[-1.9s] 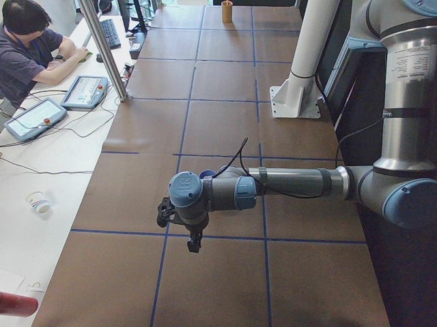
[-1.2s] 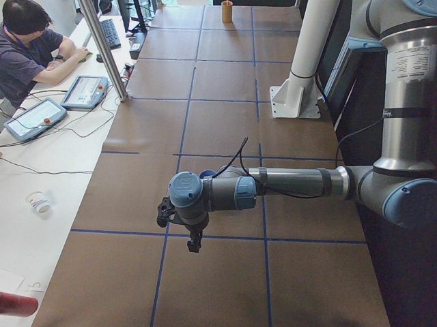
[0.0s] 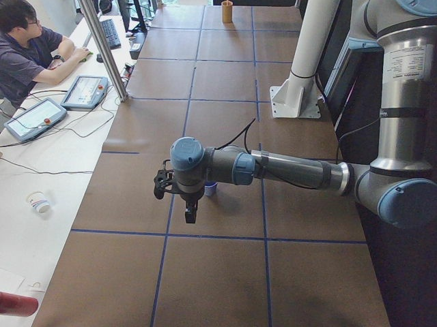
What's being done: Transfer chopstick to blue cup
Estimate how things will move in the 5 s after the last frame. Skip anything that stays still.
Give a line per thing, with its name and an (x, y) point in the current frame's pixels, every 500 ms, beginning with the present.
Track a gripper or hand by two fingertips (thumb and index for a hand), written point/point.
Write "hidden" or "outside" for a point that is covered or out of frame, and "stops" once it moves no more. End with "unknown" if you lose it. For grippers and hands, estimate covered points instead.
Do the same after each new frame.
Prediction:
blue cup: (209, 183) (209, 183) (209, 183) (209, 183) (210, 175) (213, 165) (215, 144) (216, 113) (217, 89) stops
hand on the left: (51, 65)/(49, 69) (54, 64)/(55, 70) (58, 63)/(61, 70) (63, 61)/(67, 70) (65, 61)/(68, 70) (65, 61)/(69, 71) (63, 57)/(66, 66) (59, 49)/(59, 55) (50, 36)/(46, 35) (40, 20)/(33, 14) (39, 17)/(32, 12)
robot's left gripper: (193, 214)/(196, 190) (200, 191)/(199, 171) (206, 195)/(205, 176) (212, 198)/(210, 180) (213, 196)/(212, 184) (214, 185)/(214, 184) (213, 147)/(213, 146) (218, 103)/(217, 102) (221, 92)/(221, 91) stops

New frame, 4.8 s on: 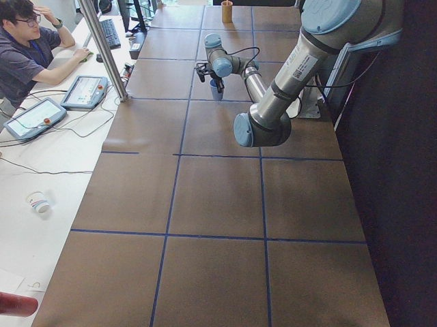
hand on the left: (39, 16)/(32, 10) (38, 21)/(32, 18) (37, 26)/(32, 25) (37, 29)/(32, 30) (38, 29)/(34, 27) (40, 29)/(36, 25) (40, 29)/(36, 24) (40, 28)/(36, 22) stops
robot's left gripper: (221, 93)/(220, 93) (221, 95)/(220, 93) (220, 94)/(216, 84) (222, 88)/(217, 75) stops
robot's right gripper: outside outside outside outside (225, 1)/outside outside (234, 1)/outside (229, 0)/outside outside outside outside

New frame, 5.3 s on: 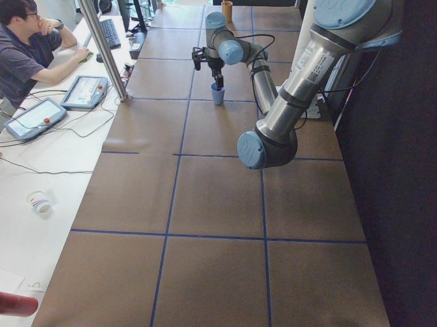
pink chopstick: (227, 4) (226, 3) (226, 2) hidden hidden hidden (203, 14) (205, 35) (208, 59) (212, 73) (214, 77)
robot's left gripper: (219, 91)/(215, 78) (220, 92)/(216, 79) (220, 92)/(216, 79) (221, 91)/(217, 78) (221, 92)/(216, 79) (220, 98)/(217, 85) (209, 116)/(209, 103) (197, 140)/(201, 126) (192, 155)/(199, 140) (193, 159)/(199, 143) (193, 159)/(199, 144)
robot's right gripper: outside outside outside outside outside outside outside (198, 20)/(198, 19) (202, 42)/(202, 41) (207, 60)/(207, 59) (210, 65)/(210, 63)

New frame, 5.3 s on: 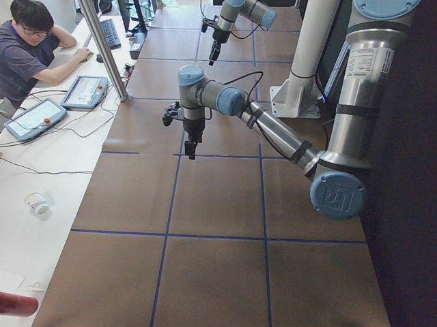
hand on the left: outside outside outside outside (37, 21)/(32, 15) (37, 21)/(32, 15) (37, 20)/(32, 14) (37, 14)/(32, 6) (43, 13)/(39, 8) (46, 15)/(41, 9) (51, 17)/(46, 9)
robot's left gripper: (193, 159)/(199, 143) (193, 162)/(199, 145) (189, 183)/(196, 164) (185, 205)/(193, 184) (197, 221)/(203, 198) (201, 240)/(207, 215) (202, 245)/(208, 220) (200, 246)/(205, 220) (195, 249)/(199, 223) stops
robot's right gripper: (210, 66)/(211, 61) (209, 53)/(209, 45) (205, 26)/(204, 18) (210, 8)/(207, 2) (216, 7)/(214, 2) (218, 3)/outside stops

